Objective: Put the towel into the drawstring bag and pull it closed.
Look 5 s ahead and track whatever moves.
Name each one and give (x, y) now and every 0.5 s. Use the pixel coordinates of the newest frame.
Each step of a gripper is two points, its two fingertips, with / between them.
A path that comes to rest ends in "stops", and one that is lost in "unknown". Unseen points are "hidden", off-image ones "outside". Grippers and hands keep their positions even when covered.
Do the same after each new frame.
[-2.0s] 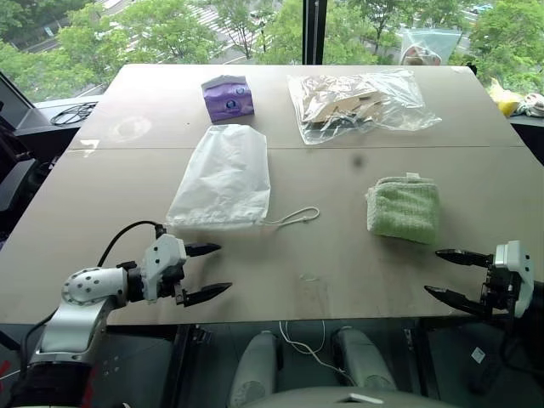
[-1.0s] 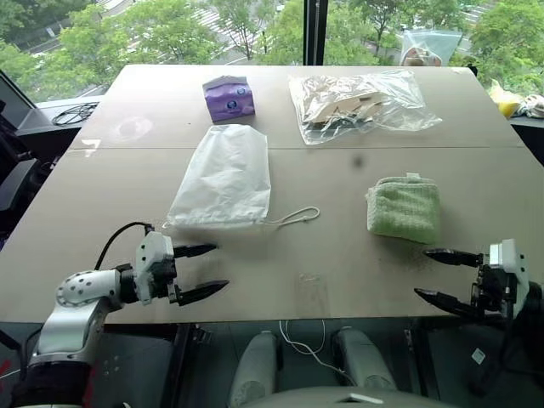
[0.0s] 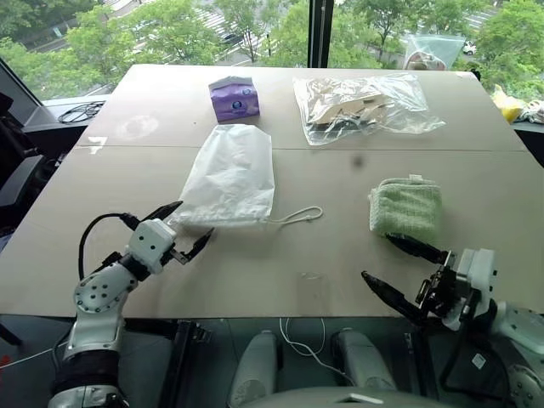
white drawstring bag: (229, 178) (229, 178) (230, 176) (239, 171) (258, 169) (253, 157) (253, 157) (258, 157) (266, 159) (275, 162) (272, 169)
green towel: (405, 210) (405, 210) (405, 210) (405, 210) (405, 210) (405, 210) (404, 199) (402, 180) (380, 183) (342, 192) (324, 202)
left gripper: (183, 201)/(214, 227) (191, 190)/(220, 223) (183, 187)/(207, 216) (207, 189)/(208, 200) (230, 176)/(232, 184) (235, 151)/(238, 156) (248, 153)/(252, 158) (262, 161)/(264, 165) (284, 170)/(286, 174) (302, 184)/(303, 188) (309, 195)/(309, 199)
right gripper: (385, 234)/(361, 272) (384, 237)/(358, 275) (381, 233)/(357, 271) (384, 228)/(358, 264) (401, 214)/(371, 247) (415, 216)/(391, 250) (413, 196)/(395, 220) (410, 179)/(400, 192) (386, 183)/(377, 193) (344, 194)/(336, 203) (323, 203)/(315, 212)

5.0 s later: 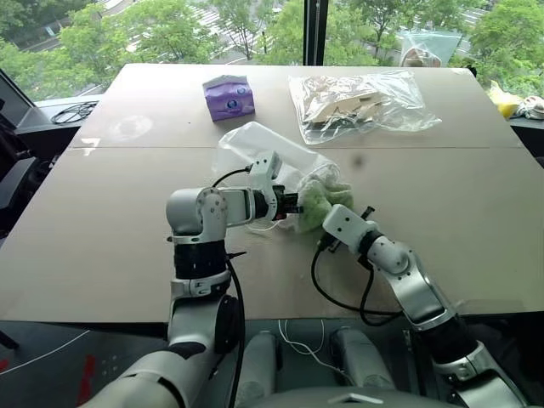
white drawstring bag: (272, 169) (276, 159) (269, 145) (273, 143) (307, 133) (336, 146) (337, 153) (336, 153) (342, 154) (349, 155) (357, 156)
green towel: (324, 202) (327, 202) (327, 191) (320, 183) (339, 172) (357, 179) (341, 179) (344, 177) (349, 170) (354, 164) (358, 159)
left gripper: (309, 195)/(309, 199) (316, 185)/(316, 189) (318, 188)/(317, 192) (331, 198)/(331, 201) (345, 196)/(344, 199) (358, 190)/(357, 192) (337, 156)/(337, 159) (336, 157)/(335, 161) (341, 156)/(340, 159) (345, 154)/(345, 158) (347, 148)/(346, 151)
right gripper: (323, 203)/(315, 212) (326, 202)/(318, 210) (326, 190)/(319, 198) (317, 184)/(312, 192) (334, 176)/(329, 183) (354, 174)/(348, 182) (334, 155)/(326, 179) (325, 182)/(322, 186) (332, 174)/(329, 178) (339, 166)/(336, 170) (342, 159)/(338, 163)

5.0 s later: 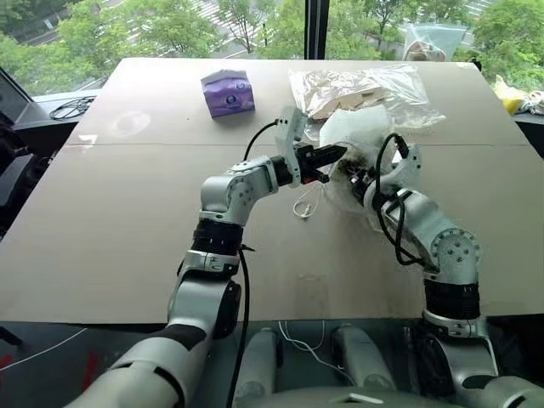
white drawstring bag: (357, 156) (356, 157) (356, 157) (358, 157) (361, 158) (365, 158) (365, 158) (367, 147) (369, 119) (361, 127) (356, 152)
green towel: (358, 159) (357, 160) (356, 161) (357, 161) (360, 160) (364, 159) (364, 159) (363, 151) (357, 129) (357, 136) (356, 156)
left gripper: (347, 148)/(346, 151) (347, 148)/(346, 151) (348, 148)/(347, 151) (344, 155)/(344, 160) (334, 173)/(339, 181) (325, 190)/(333, 202) (319, 203)/(326, 216) (292, 156)/(296, 163) (233, 56)/(237, 59) (200, 82)/(204, 84) (176, 125)/(181, 126)
right gripper: (342, 159)/(338, 163) (355, 178)/(348, 184) (368, 197)/(358, 206) (385, 201)/(372, 208) (407, 193)/(397, 198) (429, 184)/(423, 187) (435, 180)/(430, 182) (457, 160)/(452, 161) (517, 105)/(511, 106) (538, 110)/(534, 112) (542, 144)/(542, 146)

